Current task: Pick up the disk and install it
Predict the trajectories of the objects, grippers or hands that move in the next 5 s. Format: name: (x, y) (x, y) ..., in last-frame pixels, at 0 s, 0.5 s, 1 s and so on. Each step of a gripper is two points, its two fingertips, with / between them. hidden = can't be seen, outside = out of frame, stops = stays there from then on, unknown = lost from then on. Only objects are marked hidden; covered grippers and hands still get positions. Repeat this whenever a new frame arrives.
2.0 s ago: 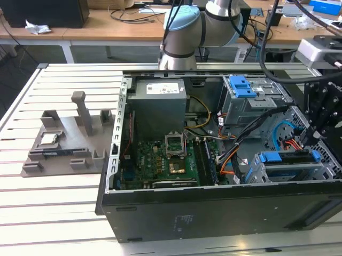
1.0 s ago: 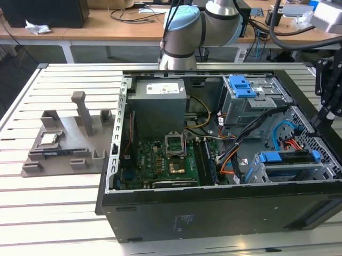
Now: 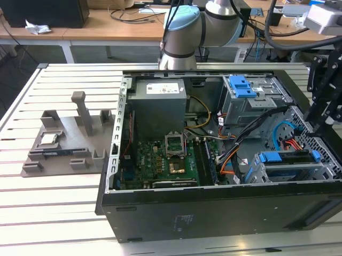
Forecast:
blue SATA cable: (282, 131) (282, 131) (282, 131) (282, 131) (282, 131) (282, 132) (282, 133) (283, 134) (283, 137) stops
black Robotiq gripper: (315, 135)/(307, 119) (311, 136)/(303, 121) (308, 137)/(300, 123) (304, 137)/(296, 125) (301, 139)/(294, 127) (301, 141)/(295, 131) (300, 143)/(296, 135) (300, 145)/(297, 139) (299, 153)/(296, 146) (297, 154)/(294, 148) (296, 155)/(292, 149)

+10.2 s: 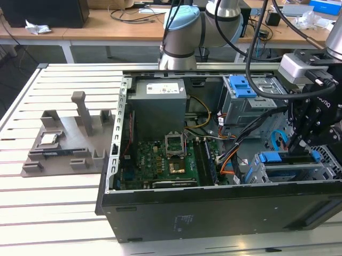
black Robotiq gripper: (292, 155)/(289, 149) (291, 155)/(288, 149) (291, 156)/(288, 150) (292, 155)/(289, 149) (291, 156)/(288, 150) (291, 156)/(288, 150) (291, 157)/(287, 150) (292, 158)/(287, 148) (295, 149)/(290, 140) (298, 140)/(293, 132) (300, 131)/(295, 124)

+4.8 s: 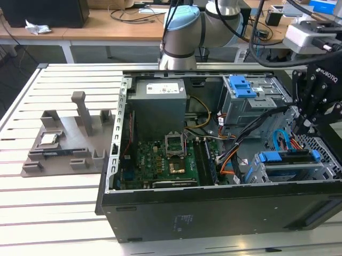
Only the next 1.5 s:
black Robotiq gripper: (298, 134)/(293, 127) (302, 126)/(297, 120) (304, 123)/(299, 117) (304, 123)/(299, 117)

